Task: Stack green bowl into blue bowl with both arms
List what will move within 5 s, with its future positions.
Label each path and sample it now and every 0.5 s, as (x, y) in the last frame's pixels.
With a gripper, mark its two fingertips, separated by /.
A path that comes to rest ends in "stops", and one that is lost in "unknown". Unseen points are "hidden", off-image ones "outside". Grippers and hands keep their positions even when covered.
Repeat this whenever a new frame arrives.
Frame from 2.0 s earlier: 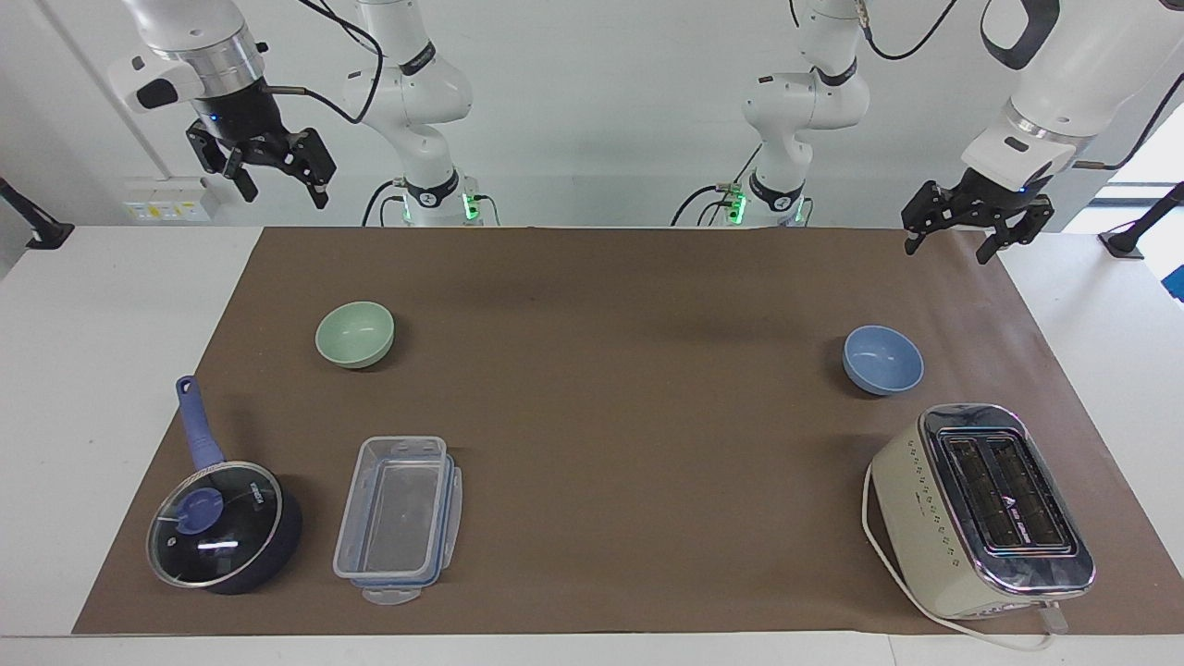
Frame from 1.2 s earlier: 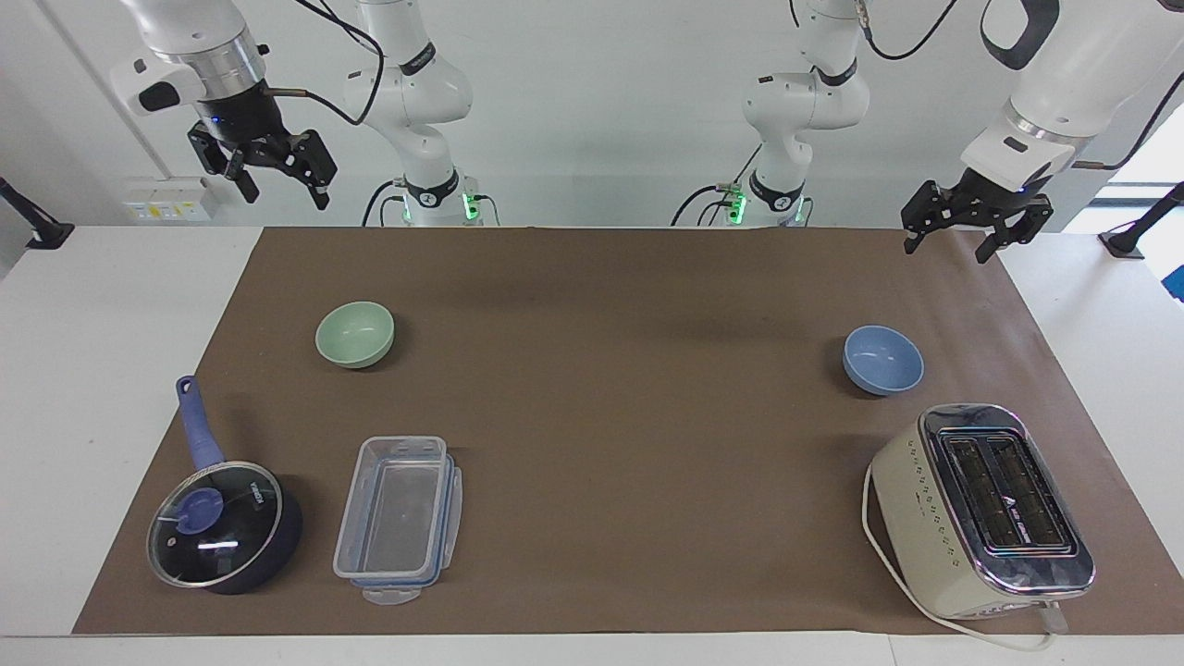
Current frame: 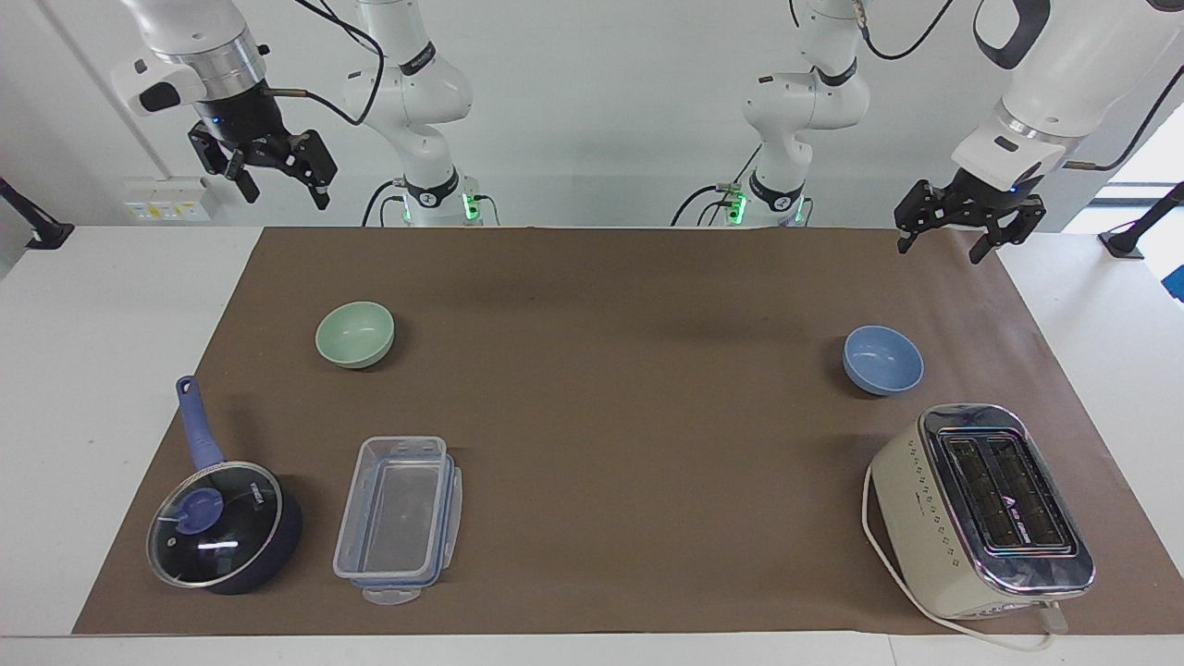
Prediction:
robot's left gripper: (906, 249)/(973, 257) (905, 248)/(971, 257) (905, 248)/(971, 257) (904, 248)/(971, 257) (904, 248)/(971, 257) (905, 248)/(971, 257) (905, 248)/(971, 257) (905, 248)/(972, 257) (912, 247)/(978, 257) (921, 249)/(985, 257) (926, 273)/(984, 281)

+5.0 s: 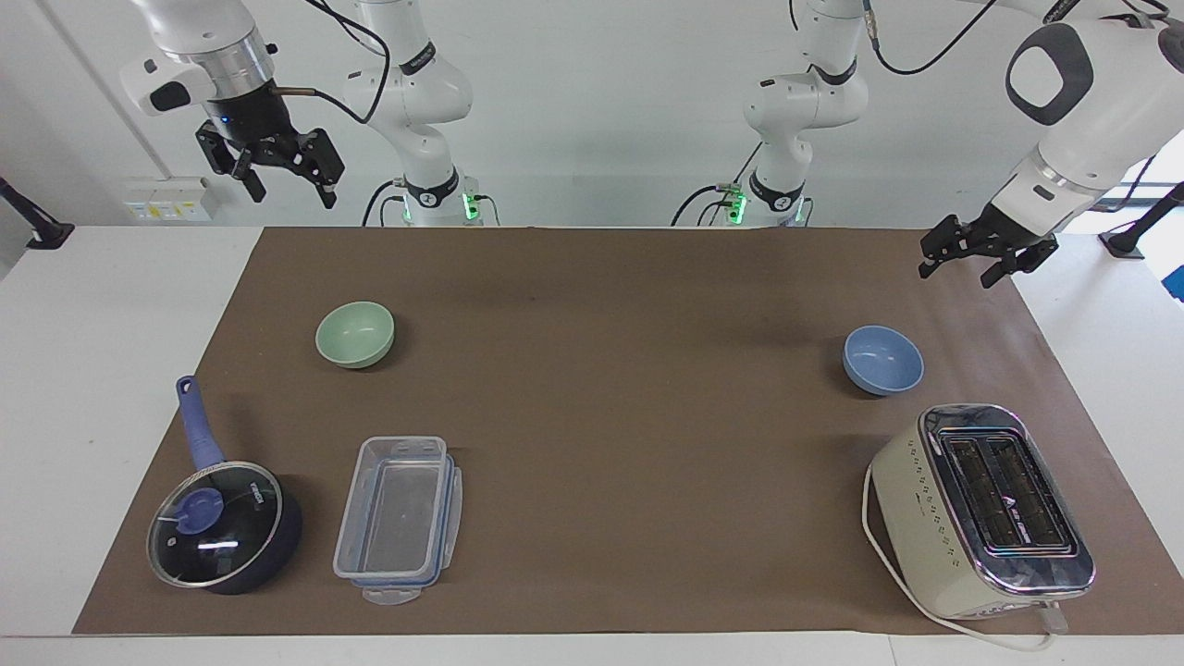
blue bowl: (882, 361) (882, 361) (882, 361) (882, 361) (883, 360) (886, 359) (859, 334) (745, 324) (640, 322) (615, 316) (614, 314)
robot's left gripper: (927, 274)/(984, 283) (943, 306)/(998, 313) (946, 342)/(999, 349) (913, 364)/(960, 370) (901, 362)/(928, 366) (918, 365)/(920, 365) (894, 343)/(896, 344) (780, 333)/(782, 333) (662, 329)/(664, 329) (644, 320)/(646, 321) (632, 319)/(664, 323)

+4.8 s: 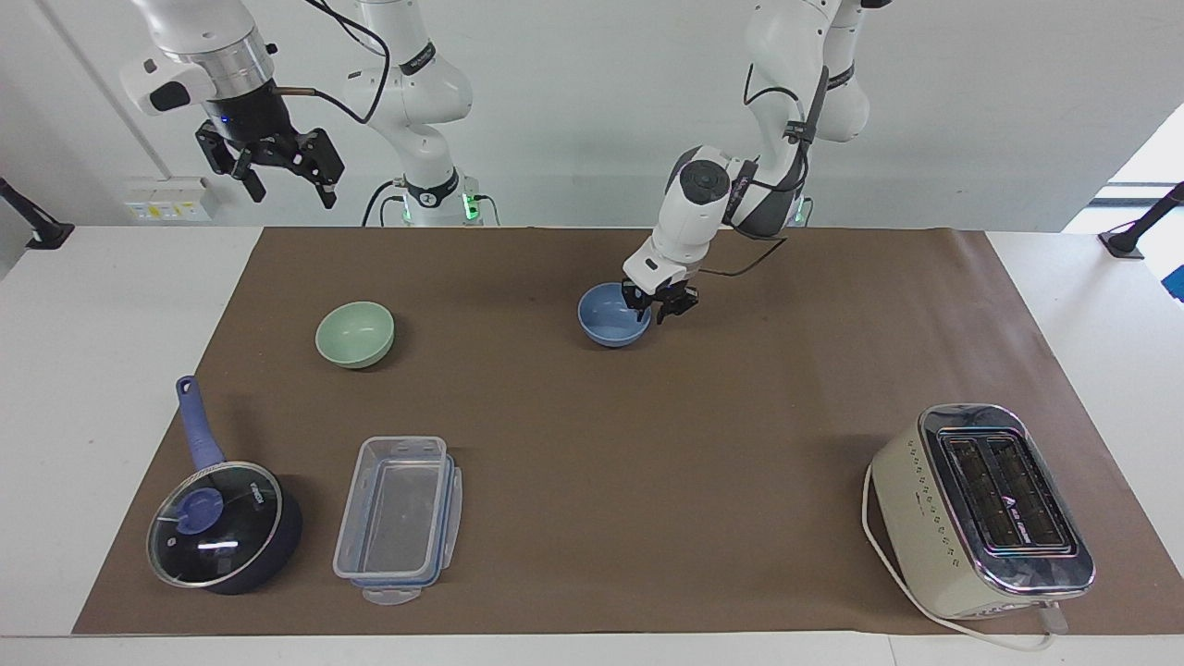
green bowl: (355, 335) (355, 335) (355, 335) (355, 335) (355, 335) (355, 335) (355, 335) (359, 340) (368, 329) (415, 317) (510, 301)
robot's left gripper: (638, 319)/(655, 322) (637, 321)/(684, 328) (721, 316)/(775, 325) (808, 291)/(867, 301) (878, 270)/(942, 282) (899, 261)/(966, 274) (894, 248)/(960, 262) stops
robot's right gripper: (263, 197)/(329, 203) (263, 197)/(329, 203) (257, 197)/(322, 204) (261, 269)/(323, 267) (280, 325)/(335, 313) (300, 345)/(349, 334) (309, 350)/(346, 341) (324, 351)/(326, 351) (312, 344)/(314, 343) (364, 331)/(366, 330) (474, 312)/(476, 311)

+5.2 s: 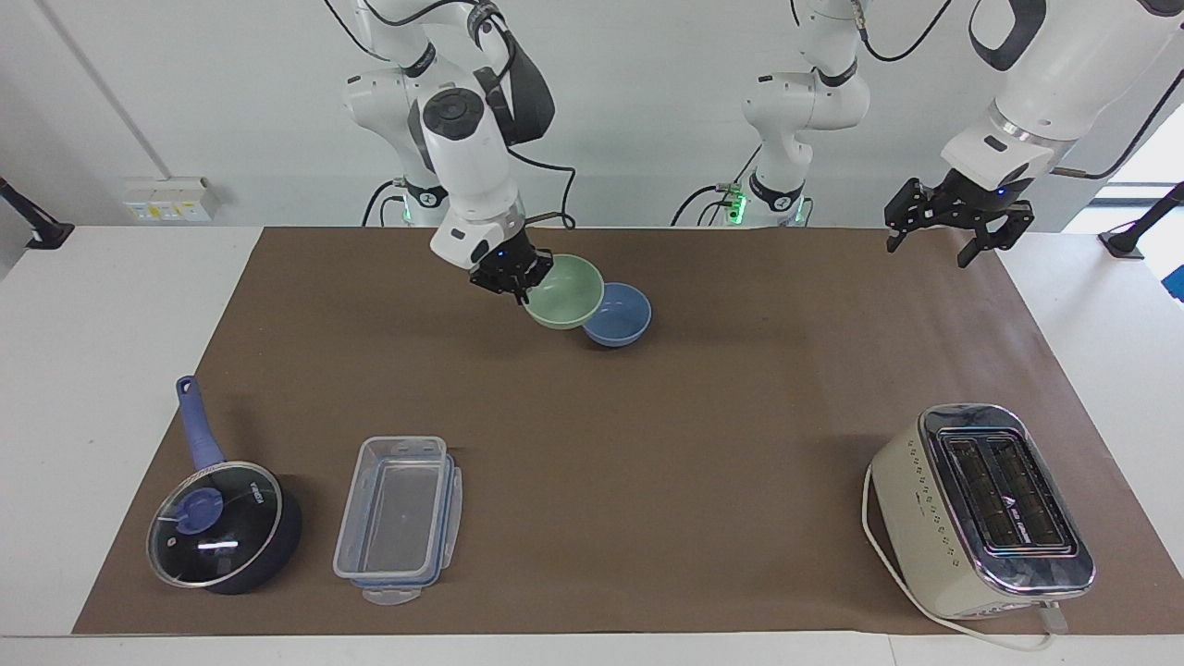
green bowl: (562, 292) (607, 287) (614, 294) (616, 300) stops
robot's right gripper: (524, 301)/(526, 300) (567, 295)/(569, 295) (579, 301)/(581, 301) (581, 309)/(583, 309) (579, 311)/(581, 311) (578, 312)/(580, 312) (582, 315)/(585, 314) (560, 320)/(599, 313) (494, 319)/(550, 315) (449, 278)/(512, 279) (394, 227)/(461, 234)

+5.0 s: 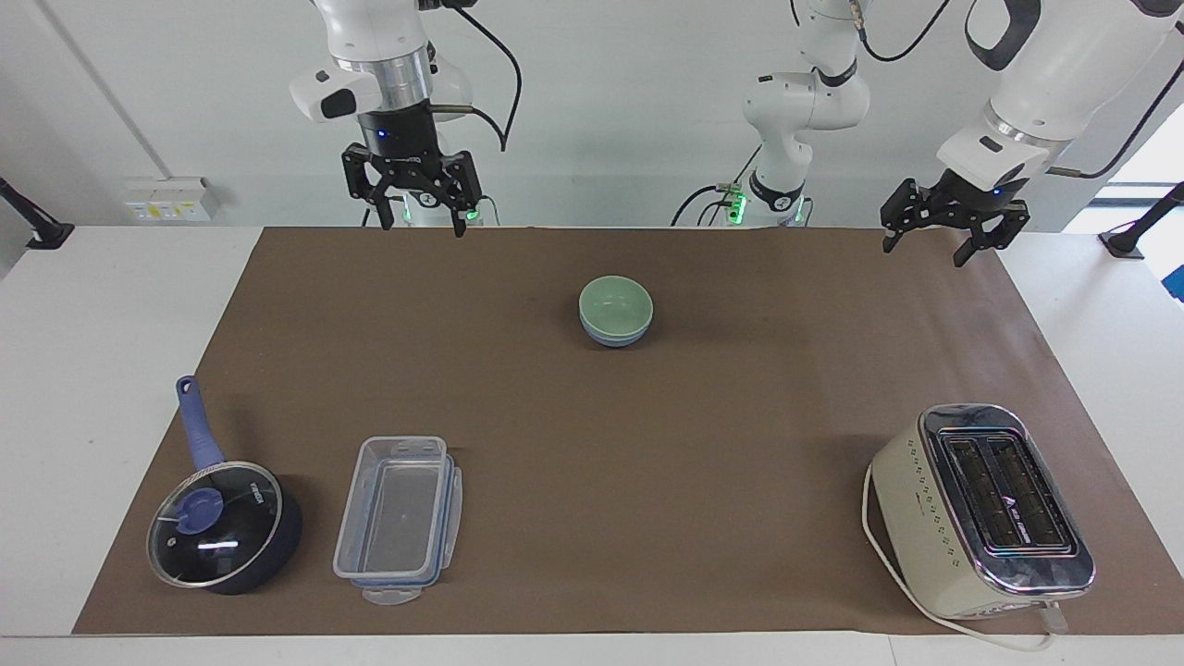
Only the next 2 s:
robot's right gripper: (390, 225)/(457, 232) (313, 189)/(375, 200) (231, 175)/(293, 186) (236, 205)/(296, 217) (230, 222)/(297, 225)

